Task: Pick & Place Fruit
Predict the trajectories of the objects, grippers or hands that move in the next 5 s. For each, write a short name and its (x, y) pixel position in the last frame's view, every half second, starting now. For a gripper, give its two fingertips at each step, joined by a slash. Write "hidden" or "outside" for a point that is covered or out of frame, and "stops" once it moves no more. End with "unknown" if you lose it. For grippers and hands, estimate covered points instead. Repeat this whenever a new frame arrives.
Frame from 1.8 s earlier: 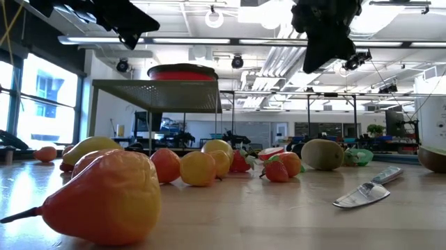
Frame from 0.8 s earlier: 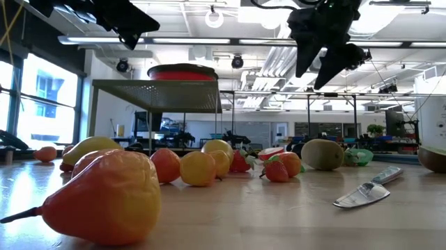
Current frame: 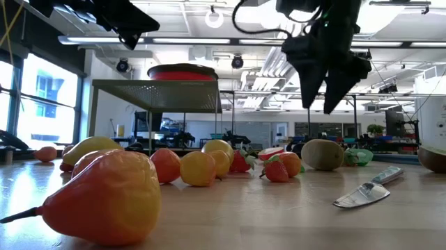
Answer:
brown kiwi: (323, 154) (323, 154) (323, 154) (321, 155) (321, 153) (316, 137) (303, 89) (298, 58) (298, 55) (296, 54) (288, 43)
robot's left gripper: (159, 27)/(159, 26) (158, 30)/(158, 29) (157, 31)/(157, 31) (157, 31)/(157, 31) (157, 31)/(157, 31) (157, 31)/(157, 30) (159, 29)/(158, 28) (161, 29)/(160, 29) (162, 33)/(162, 32) (167, 49)/(166, 34) (171, 44)/(169, 18)
robot's right gripper: (309, 110)/(328, 115) (319, 143)/(338, 141) (319, 160)/(338, 156) (322, 161)/(336, 157) (323, 161)/(336, 157) (317, 142)/(330, 142) (298, 86)/(310, 93) (296, 58)/(305, 66) (297, 58)/(305, 65) (295, 57)/(303, 64) (289, 48)/(294, 58)

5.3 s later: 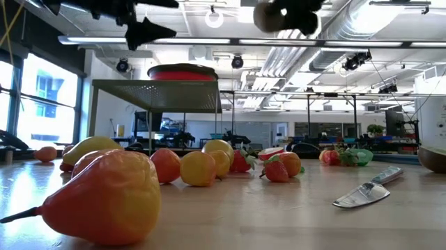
brown kiwi: (268, 17) hidden (214, 12) (205, 17) (202, 20) (202, 21) (202, 21) (203, 14) (196, 21) (187, 33) hidden
robot's left gripper: (178, 31)/(180, 3) (186, 29)/(189, 1) (191, 31)/(192, 4) (200, 36)/(202, 9) (205, 33)/(207, 6) (205, 29)/(207, 11) (205, 29)/(207, 11) (205, 25)/(207, 7) (203, 17)/(210, 7) (178, 48)/(187, 44) (171, 78)/(181, 77)
robot's right gripper: (265, 14)/(267, 29) outside/(237, 0) (208, 8)/(214, 25) (198, 13)/(204, 30) (197, 12)/(203, 30) (197, 13)/(203, 31) (196, 12)/(203, 32) (226, 4)/(231, 33) outside/(247, 20) stops

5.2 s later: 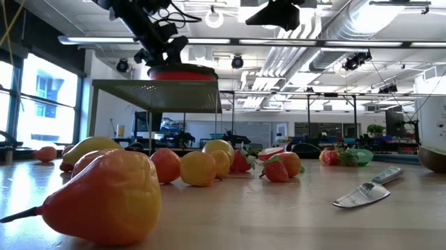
robot's left gripper: (173, 76)/(183, 75) (172, 76)/(184, 74) (172, 76)/(184, 74) (172, 69)/(184, 66) (174, 54)/(185, 49) (179, 42)/(188, 35) (189, 25)/(195, 13) (191, 20)/(196, 7) (190, 22)/(195, 10) stops

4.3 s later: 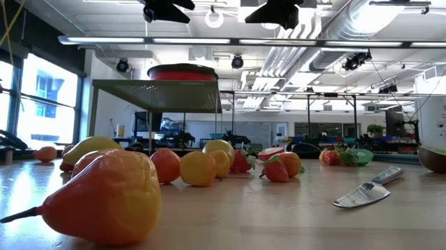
robot's left gripper: (190, 23)/(194, 10) (190, 23)/(194, 10) (187, 26)/(187, 13) (163, 15)/outside (149, 11)/outside (143, 11)/outside (143, 11)/outside (142, 13)/outside (144, 9)/outside (142, 10)/outside (134, 21)/outside
robot's right gripper: outside/(246, 20) outside/(246, 19) outside/(246, 18) outside/(247, 20) outside/(248, 17) outside/(245, 14) outside/(241, 6) outside/(241, 6) outside outside outside/(273, 23)

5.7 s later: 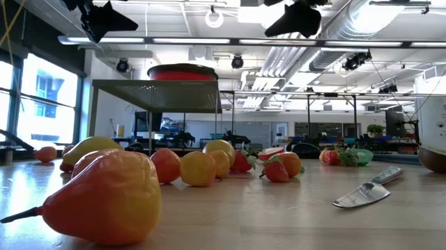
robot's left gripper: (138, 26)/outside (145, 5)/outside (139, 17)/outside (133, 35)/(117, 19) (125, 44)/(99, 39) (112, 24)/(87, 12) (111, 27)/(87, 7) stops
robot's right gripper: (267, 5)/(268, 33) outside/(251, 12) outside/(253, 19) outside/(253, 19) outside/(253, 19) (258, 24)/(270, 44) (276, 51)/(288, 65) (278, 72)/(291, 87) (277, 81)/(289, 100) (271, 87)/(284, 98) (260, 84)/(275, 94)

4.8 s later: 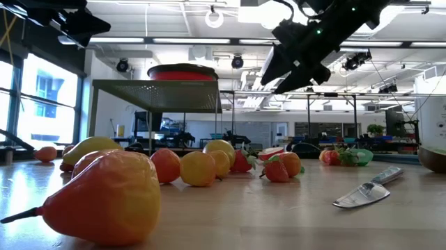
robot's right gripper: (262, 84)/(275, 93) (258, 81)/(274, 93) (250, 67)/(265, 83) (244, 60)/(258, 73) (254, 118)/(268, 121) (265, 137)/(279, 136) (268, 139)/(275, 136) (270, 155)/(277, 154) (265, 161)/(273, 160) stops

